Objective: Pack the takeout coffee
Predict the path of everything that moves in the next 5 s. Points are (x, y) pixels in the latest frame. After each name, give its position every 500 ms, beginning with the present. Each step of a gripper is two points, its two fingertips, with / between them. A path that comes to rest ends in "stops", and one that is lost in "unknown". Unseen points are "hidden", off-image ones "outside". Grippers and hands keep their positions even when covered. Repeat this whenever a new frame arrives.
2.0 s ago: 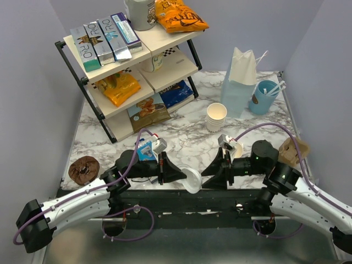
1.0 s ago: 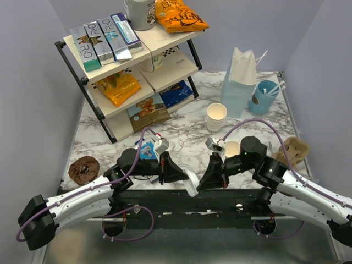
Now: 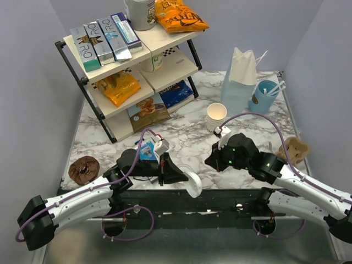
white plastic lid: (193, 185) (190, 165) (186, 161) (184, 161) (184, 161) (182, 162) stops
robot's left gripper: (189, 178)/(189, 178) (185, 164)/(185, 164) (178, 160)/(178, 160) (177, 161)/(177, 161) (177, 160)/(177, 160) (176, 162)/(176, 162) (171, 166)/(171, 166) (172, 166)/(172, 166) (175, 165)/(175, 165) (175, 164)/(175, 164) (171, 164)/(171, 164)
robot's right gripper: (205, 161)/(205, 161) (204, 165)/(209, 158) (193, 164)/(201, 158) (187, 162)/(195, 156) (187, 161)/(195, 156) (184, 162)/(192, 158) (178, 165)/(186, 161) (173, 165)/(180, 161) (181, 162)/(188, 158) (190, 158)/(190, 158) (184, 162)/(184, 162)

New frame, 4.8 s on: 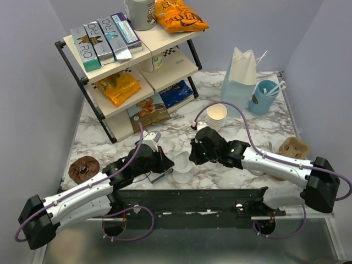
white plastic lid: (183, 162) (178, 164) (177, 164) (179, 162) (185, 165) (188, 170) (191, 176) (193, 178) (193, 178) (191, 179) (186, 175)
robot's left gripper: (174, 163)/(174, 163) (172, 164)/(172, 164) (174, 162)/(174, 162) (176, 160)/(176, 160) (177, 162)/(177, 162) (187, 171)/(187, 171) (188, 172)/(188, 172) (187, 172)/(187, 172) (185, 173)/(185, 173) (184, 174)/(184, 174) (183, 170)/(183, 170)
robot's right gripper: (189, 159)/(189, 159) (175, 167)/(175, 167) (172, 163)/(172, 163) (171, 163)/(180, 157) (178, 158)/(187, 149) (201, 173)/(207, 166) (205, 176)/(210, 169) (200, 177)/(205, 171) (204, 173)/(207, 172) (202, 172)/(206, 170) (188, 178)/(197, 171)

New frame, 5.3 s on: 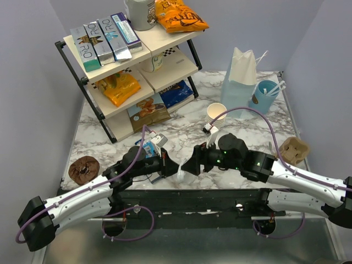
robot's left gripper: (184, 168)/(184, 168) (178, 168)/(178, 168) (175, 168)/(175, 168) (174, 167)/(174, 167) (173, 168)/(173, 168) (171, 168)/(171, 168) (171, 168)/(171, 168) (171, 168)/(171, 168) (173, 169)/(173, 169) (171, 169)/(174, 170) (167, 167)/(180, 168)
robot's right gripper: (182, 166)/(192, 160) (193, 166)/(203, 161) (185, 175)/(193, 170) (182, 171)/(191, 167) (187, 170)/(192, 168) (183, 168)/(193, 165) (182, 170)/(190, 168) (183, 171)/(188, 169) (190, 170)/(190, 170) stops

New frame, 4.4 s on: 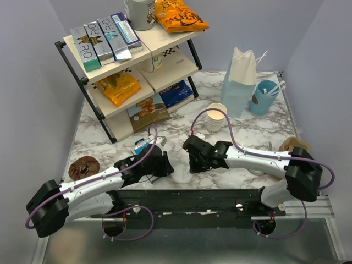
white plastic lid: (181, 172) (181, 169) (181, 166) (182, 164) (181, 161) (182, 161) (180, 162) (178, 164) (175, 163) (173, 162) (189, 147)
robot's left gripper: (172, 170)/(174, 170) (168, 167)/(179, 169) (168, 164)/(180, 166) (178, 164)/(179, 164) (178, 162)/(178, 162) (178, 163)/(179, 162) (177, 167)/(178, 167) (176, 169)/(176, 169) (174, 168)/(174, 168) (168, 165)/(175, 161) (158, 148)/(171, 143)
robot's right gripper: (191, 171)/(191, 171) (191, 169)/(191, 169) (189, 163)/(189, 163) (190, 161)/(190, 161) (190, 155)/(190, 155) (187, 160)/(196, 151) (180, 188)/(177, 171) (179, 187)/(177, 173) (175, 182)/(175, 171) (174, 169)/(174, 168) (183, 157)/(183, 157)

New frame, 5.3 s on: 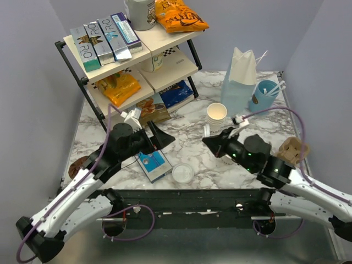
white plastic lid: (207, 134) (240, 134) (243, 135) (239, 137) (229, 139) (220, 140) (210, 144) (202, 147) stops
white paper cup: (232, 152) (232, 152) (231, 152) (222, 154) (207, 154) (202, 153) (201, 153) stops
robot's left gripper: (162, 143)/(175, 138) (203, 144)/(218, 144) (220, 151)/(223, 152) (213, 151)/(213, 151) (196, 151)/(196, 151) (187, 149)/(199, 150) (159, 141)/(177, 138) (168, 148)/(183, 144) (176, 148)/(191, 145) (179, 149)/(193, 146) (181, 149)/(195, 146)
robot's right gripper: (204, 138)/(204, 138) (239, 135)/(239, 135) (240, 135)/(240, 135) (238, 137)/(238, 137) (221, 141)/(221, 141) (218, 139)/(218, 139) (201, 142)/(201, 142) (202, 146)/(202, 146) (203, 146)/(204, 146) (206, 147)/(208, 148) (210, 148)/(215, 150)

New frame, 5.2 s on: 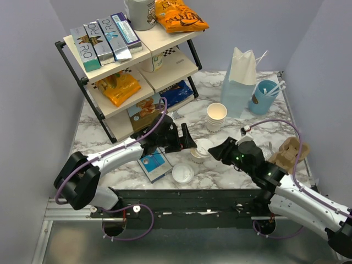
white plastic lid: (203, 148) (200, 148) (198, 147) (196, 147) (196, 146) stops
robot's right gripper: (210, 149)/(215, 151) (205, 149)/(212, 150) (201, 149)/(208, 150) (203, 147)/(212, 148) (199, 147)/(207, 148) (196, 147)/(204, 148) (197, 147)/(204, 148) (197, 146)/(204, 147) (197, 142)/(209, 144) (199, 141)/(211, 143) (201, 142)/(210, 144)

